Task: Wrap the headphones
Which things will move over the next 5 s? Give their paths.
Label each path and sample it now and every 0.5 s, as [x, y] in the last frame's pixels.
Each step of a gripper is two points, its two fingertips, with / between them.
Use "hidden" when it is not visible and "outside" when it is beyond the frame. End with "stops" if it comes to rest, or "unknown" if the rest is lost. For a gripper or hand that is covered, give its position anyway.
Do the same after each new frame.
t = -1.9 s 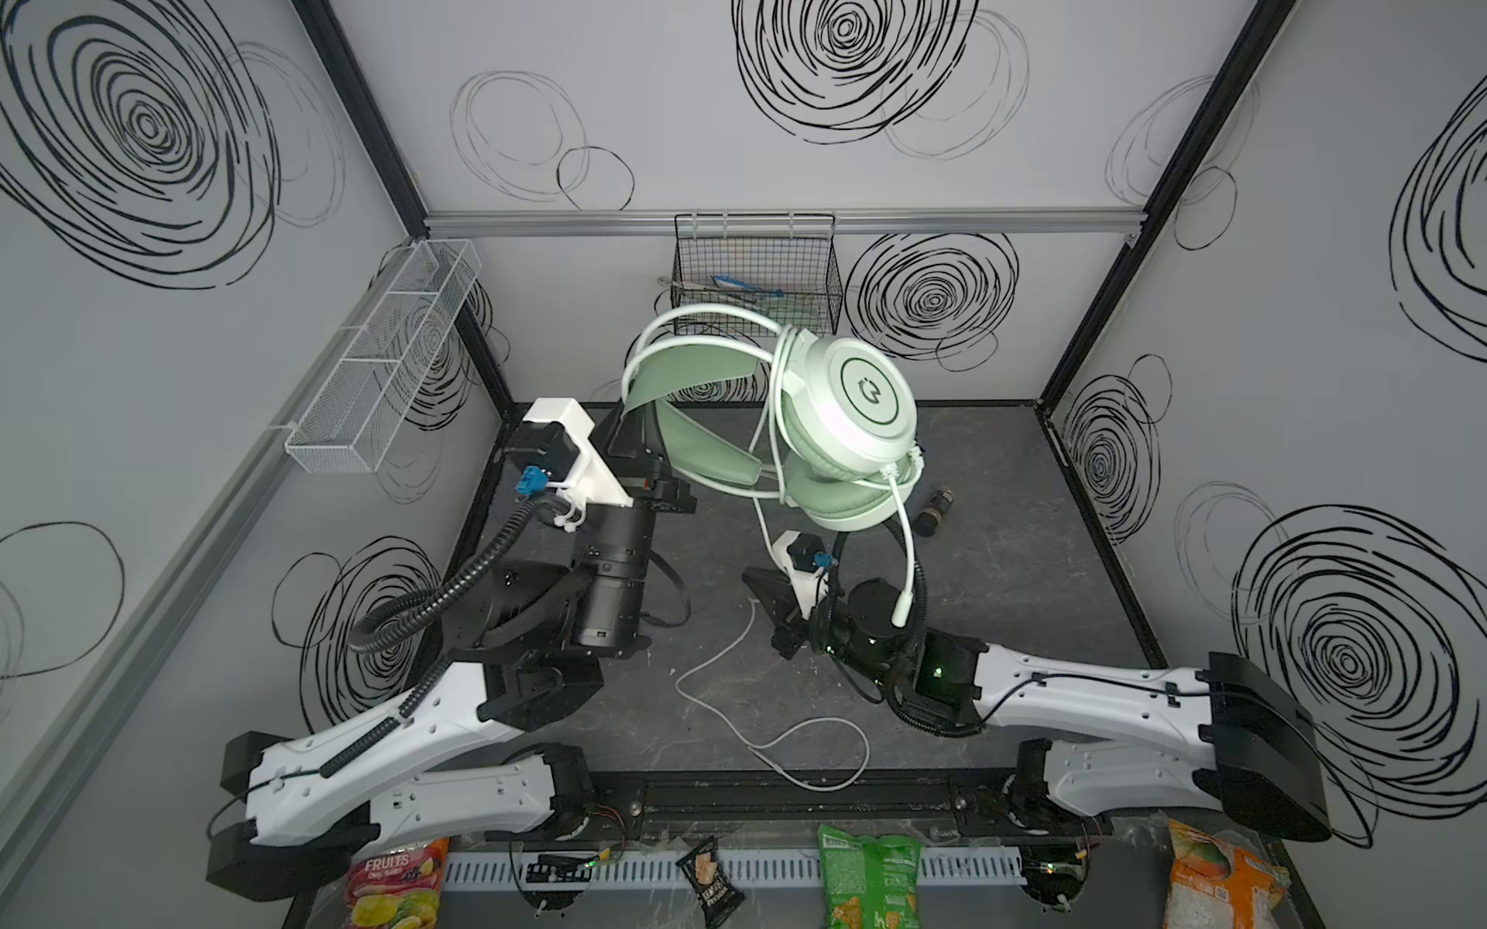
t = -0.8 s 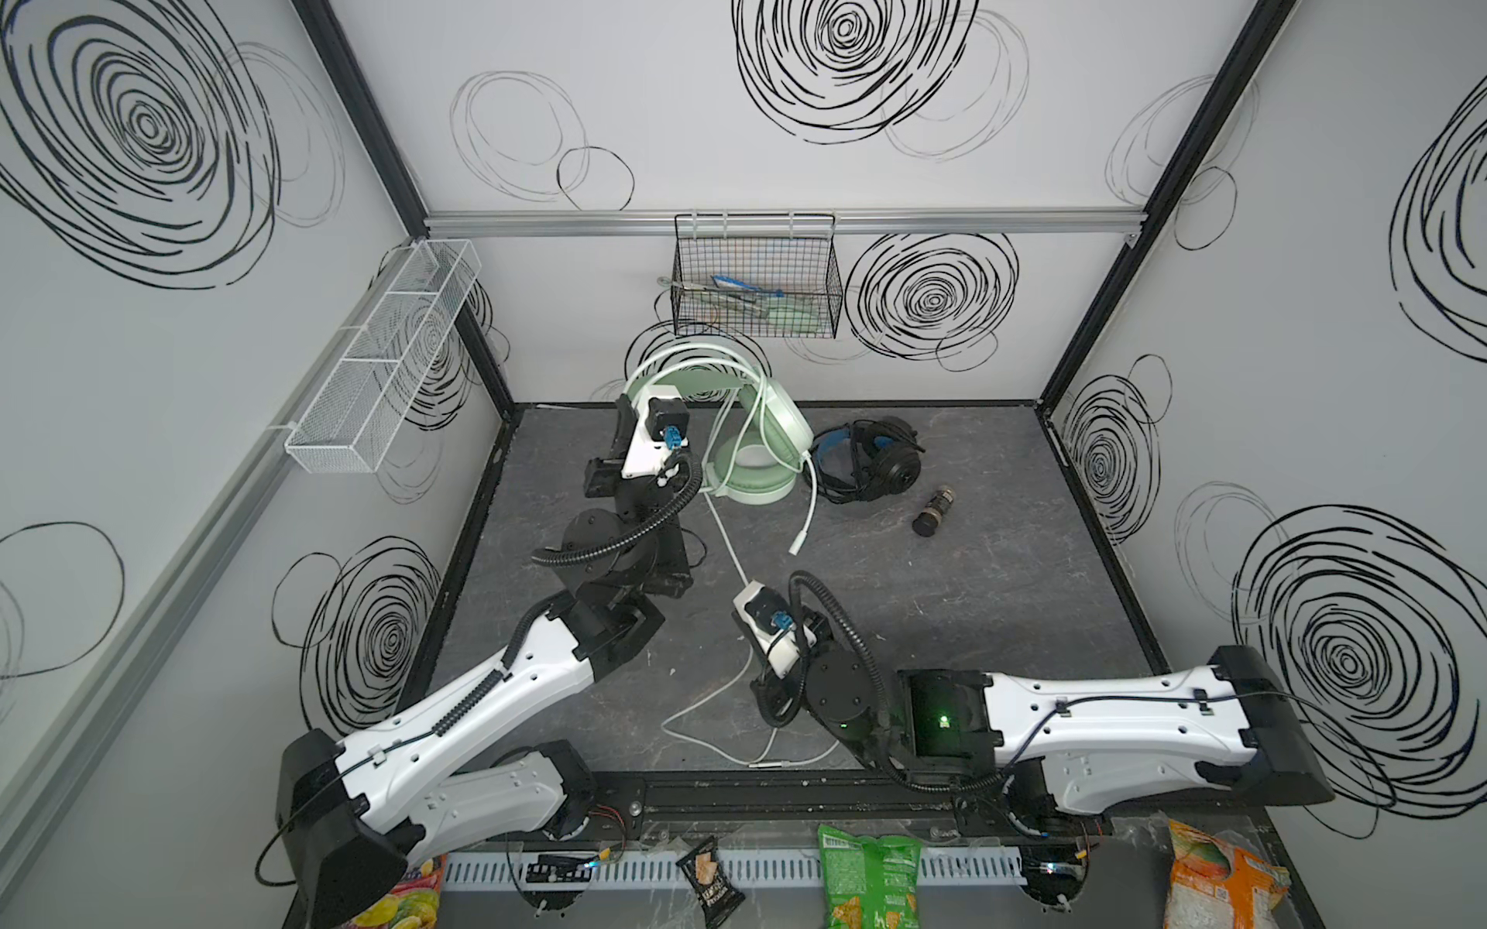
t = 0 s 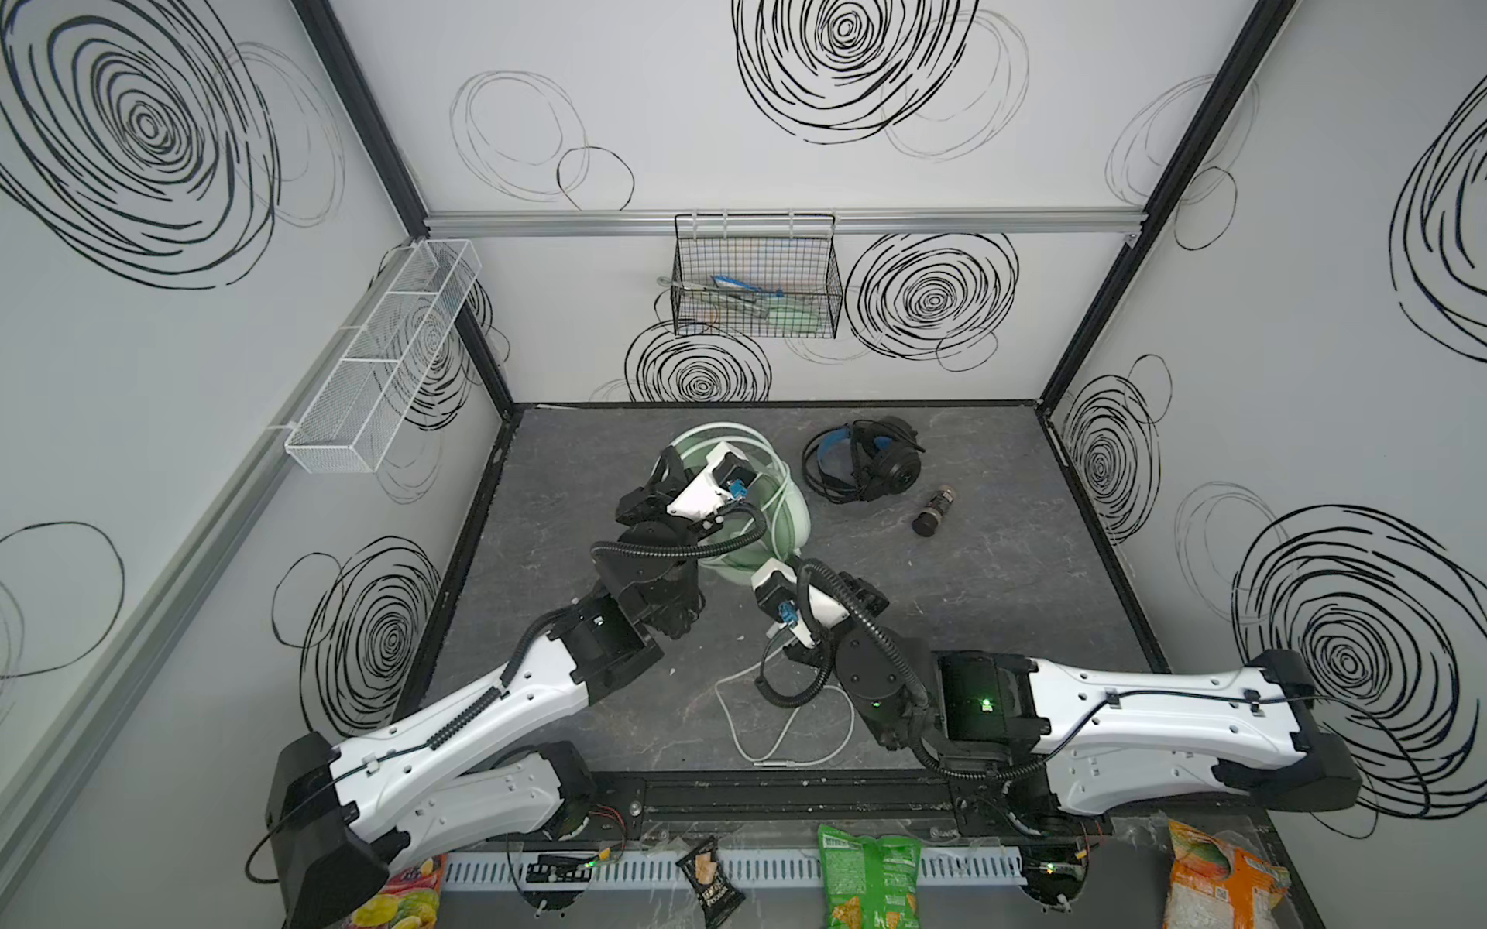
mint green wired headphones: [737, 504] [752, 539] [762, 578] [771, 592] [791, 607] [830, 592] [829, 521] [795, 423] [748, 389] [724, 419] [719, 457]
robot's left gripper: [670, 450]/[672, 451] [694, 477]/[696, 478] [703, 502]/[705, 504] [704, 510]/[706, 512] [706, 502]/[709, 504] [749, 469]/[751, 471] [705, 410]/[707, 411] [672, 366]/[675, 367] [627, 361]/[630, 361] [628, 385]/[631, 386] [638, 412]/[640, 412]
robot's right gripper: [791, 561]/[793, 558] [855, 515]/[861, 510] [882, 475]/[890, 471] [889, 477]/[896, 474] [867, 498]/[879, 490] [840, 506]/[850, 499] [799, 535]/[805, 529] [759, 579]/[761, 578] [728, 610]/[729, 608] [717, 607]/[718, 606] [767, 568]/[771, 563]

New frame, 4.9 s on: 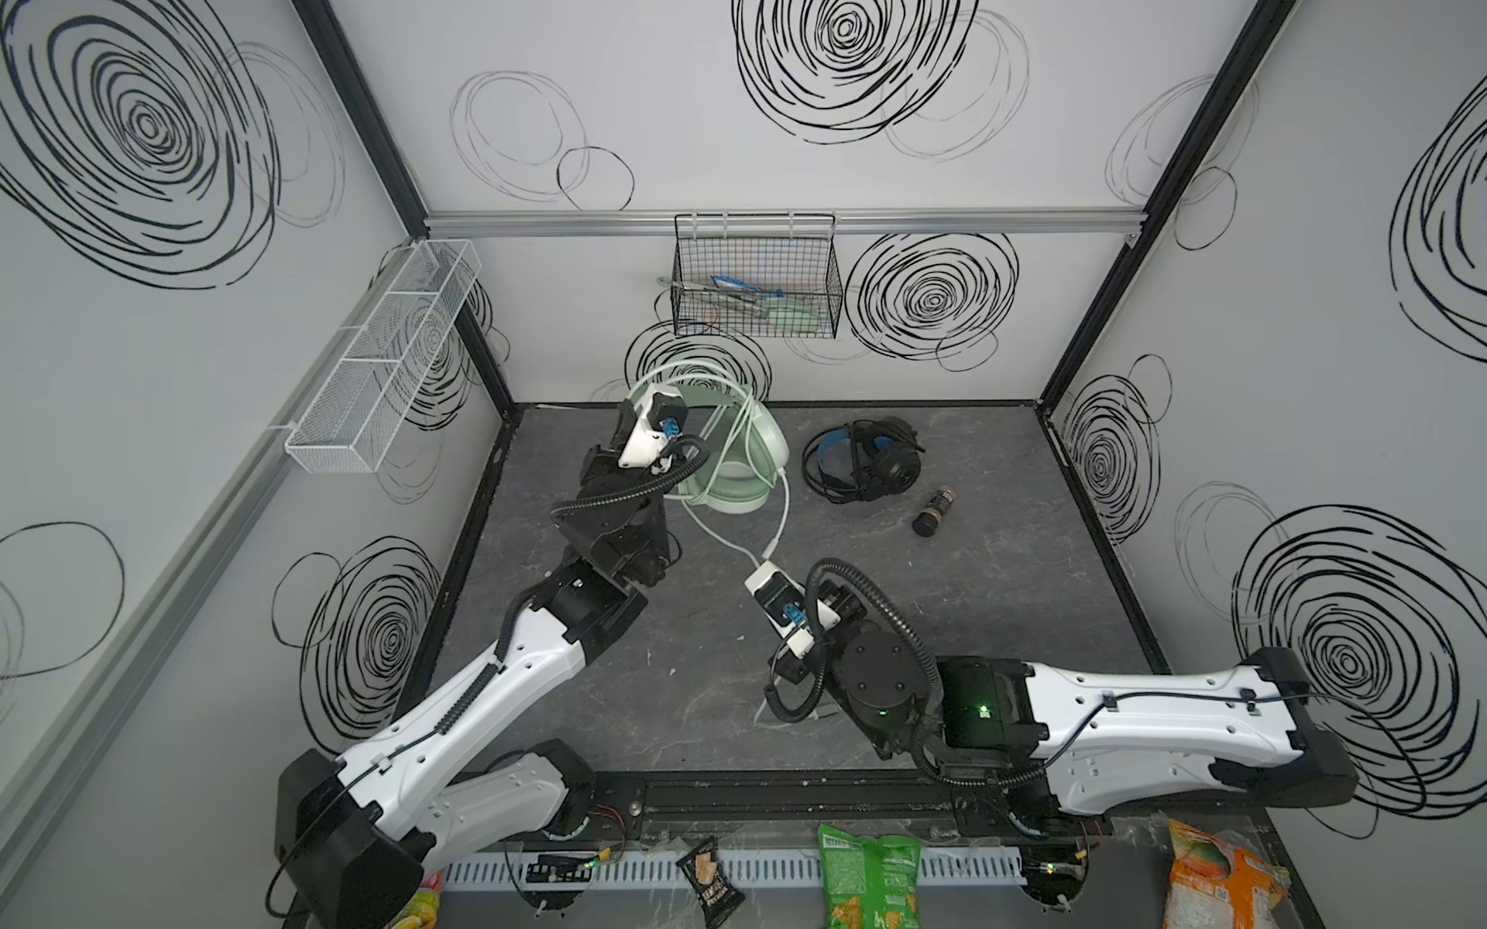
mint green wired headphones: [713, 439] [741, 525] [758, 585] [762, 598] [777, 599] [798, 564] [805, 500] [782, 453] [775, 478] [789, 532] [807, 567]
robot's left gripper: [629, 404]/[632, 404] [685, 472]/[687, 473] [693, 508]/[694, 509] [685, 502]/[687, 503] [701, 494]/[704, 496] [709, 455]/[711, 457] [681, 411]/[684, 411] [664, 398]/[667, 398] [671, 432]/[674, 432] [722, 484]/[724, 485] [771, 518]/[773, 519]
robot's right gripper: [760, 574]/[765, 569] [801, 540]/[806, 535] [838, 518]/[846, 512] [878, 504]/[887, 499] [862, 516]/[870, 510] [818, 544]/[821, 542] [783, 579]/[784, 578] [748, 607]/[749, 606] [733, 612]/[734, 610] [731, 609]/[732, 608] [749, 611]/[750, 610]

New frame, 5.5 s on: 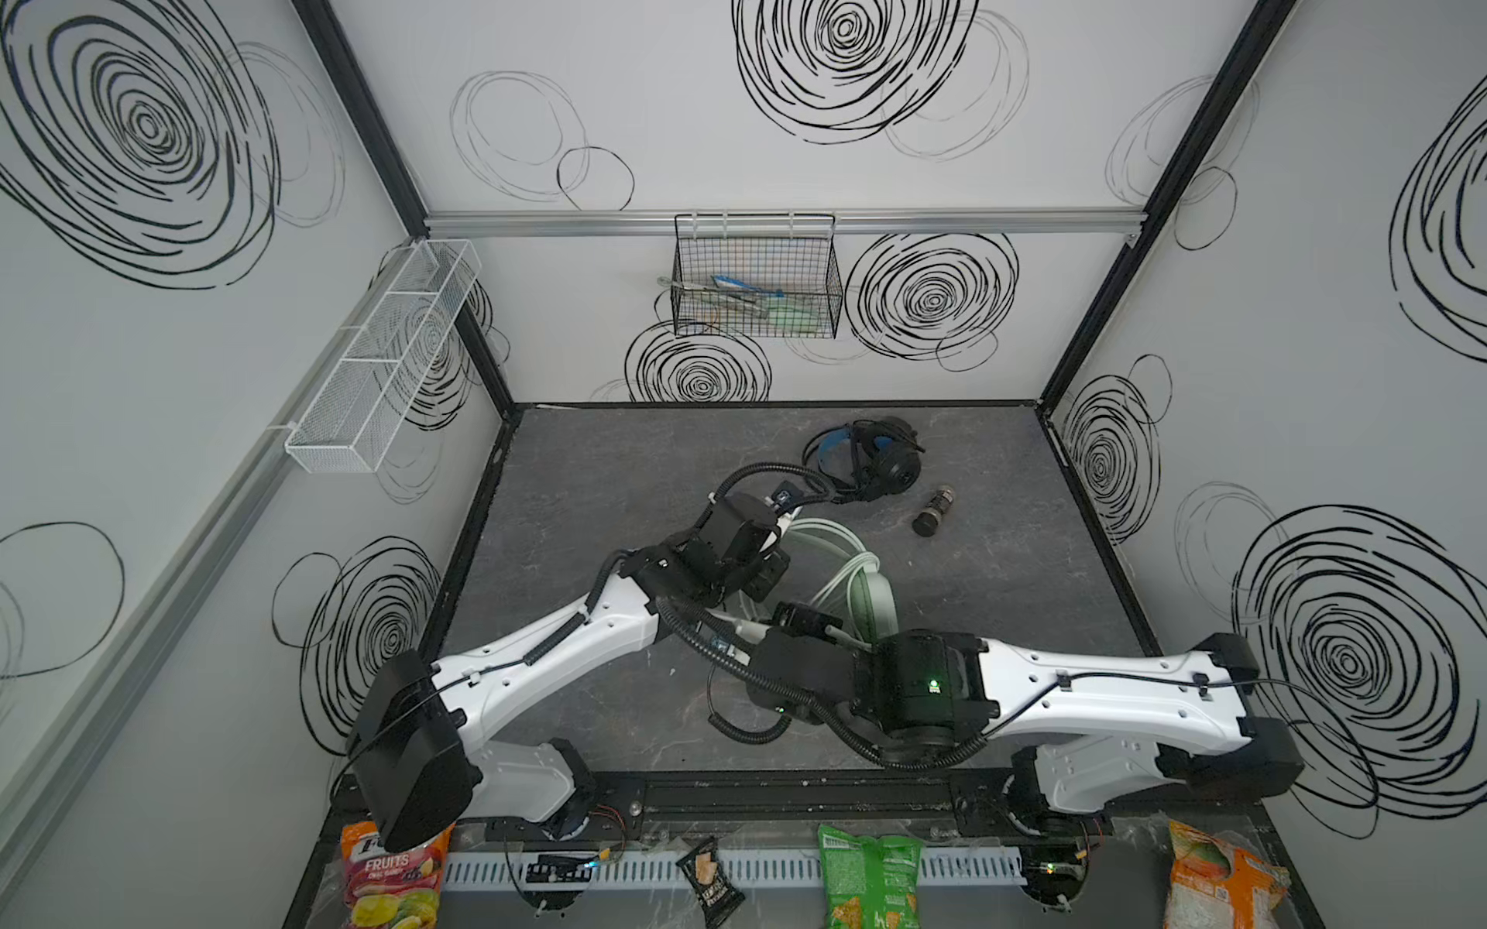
mint green wired headphones: [825, 602] [825, 625] [825, 648] [826, 663] [832, 646] [823, 640] [810, 624] [795, 614] [784, 612] [769, 585] [750, 560]
robot's left gripper: [771, 543]/[773, 544] [786, 562]/[788, 563] [795, 581]/[797, 583] [791, 598]/[793, 599] [792, 565]/[794, 567] [779, 560]/[781, 562] [767, 544]/[768, 545] [741, 538]/[743, 540] [732, 544]/[734, 546] [711, 531]/[713, 532] [691, 518]/[693, 519]
robot's right gripper: [754, 622]/[755, 621] [747, 651]/[747, 650] [735, 643]/[735, 637] [753, 623]/[754, 619] [844, 590]/[847, 585] [857, 548]/[860, 544] [887, 541]/[891, 538] [854, 546]/[858, 543] [836, 554]/[857, 538] [847, 545]/[895, 523] [848, 533]/[900, 513]

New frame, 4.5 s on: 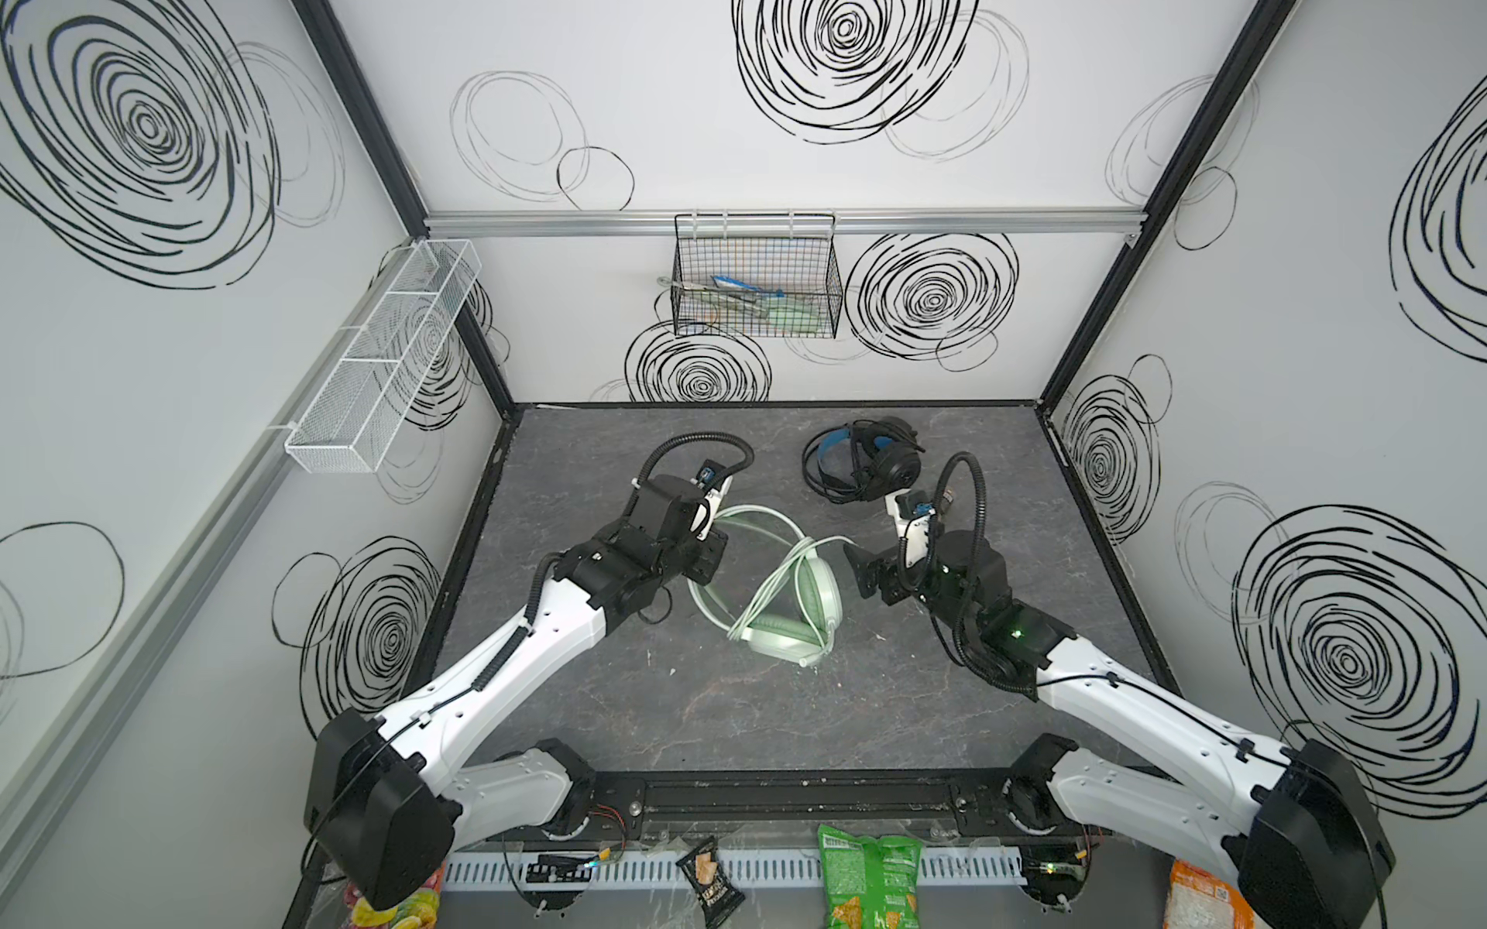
mint green wired headphones: [769, 585] [750, 560] [771, 576] [763, 576] [742, 540] [734, 484] [740, 460] stops
robot's left gripper: [711, 531]/[713, 532] [691, 518]/[693, 519] [715, 528]/[717, 529] [714, 535]/[716, 536] [679, 504]/[681, 504] [671, 458]/[672, 458] [685, 455]/[686, 455] [693, 457]/[694, 457] [693, 454]/[708, 452] [688, 453]/[710, 450] [678, 455]/[720, 449]
robot's right gripper: [847, 545]/[895, 523] [848, 533]/[900, 513] [831, 508]/[882, 489] [828, 513]/[878, 492] [844, 511]/[896, 494] [853, 504]/[907, 488] [862, 504]/[918, 488] [868, 502]/[924, 487] [876, 503]/[932, 490] stops

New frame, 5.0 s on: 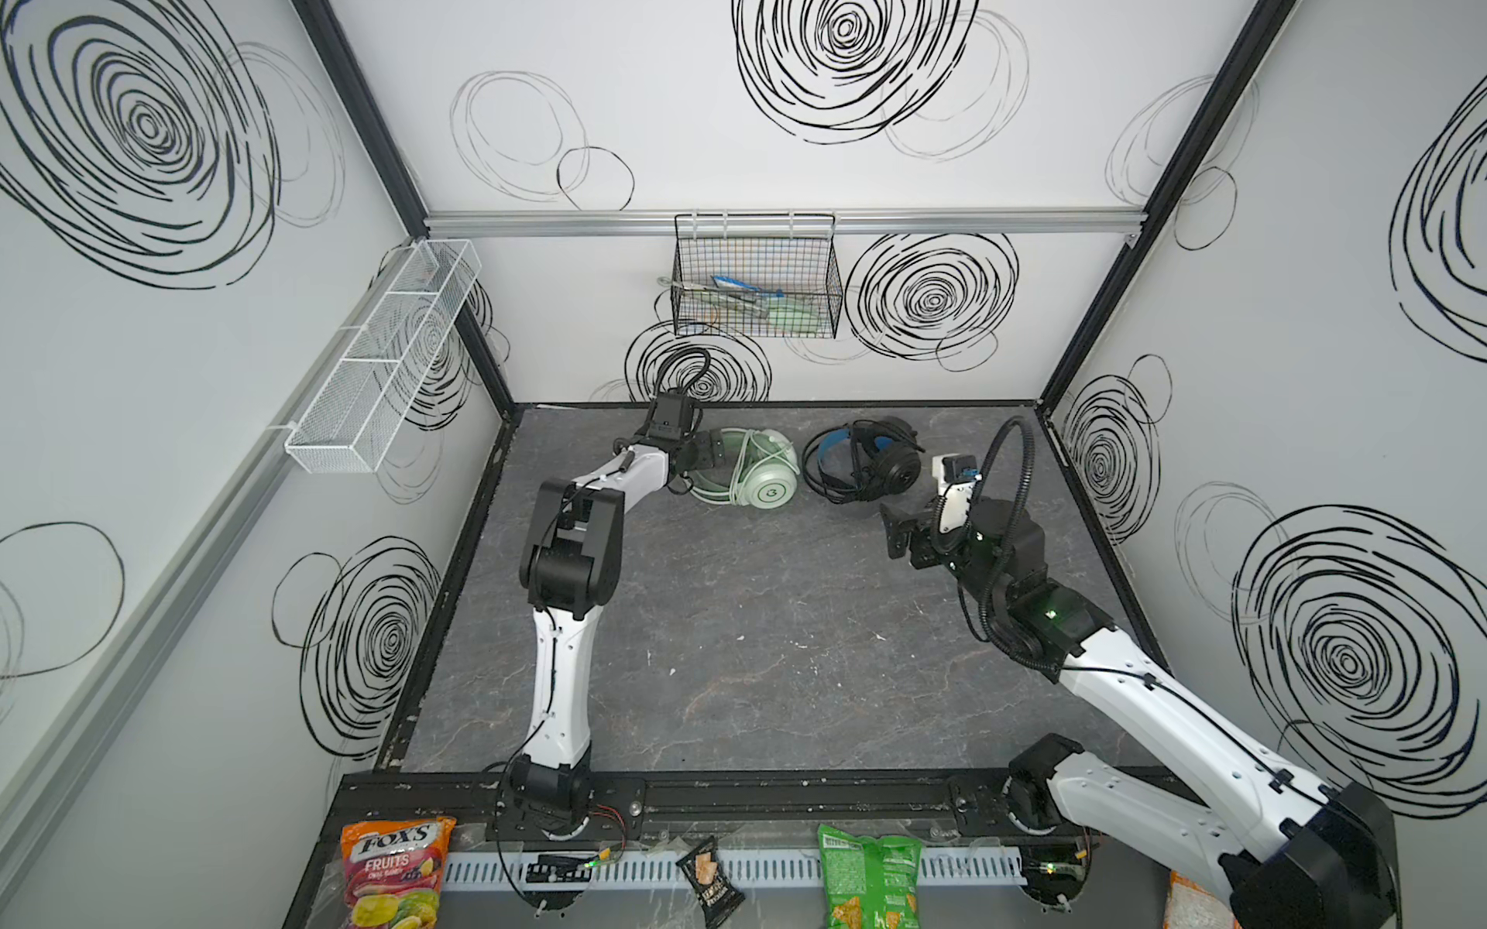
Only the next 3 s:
robot's left gripper: [678, 455]/[720, 449] [615, 481]/[668, 472] [565, 527]/[623, 515] [572, 545]/[627, 538] [578, 532]/[634, 528] [578, 531]/[635, 527] unknown
robot's right gripper: [885, 504]/[942, 491] [932, 511]/[995, 509] [993, 523]/[1053, 542] [982, 523]/[1038, 539] [974, 512]/[1029, 524] [970, 528]/[1025, 538] unknown

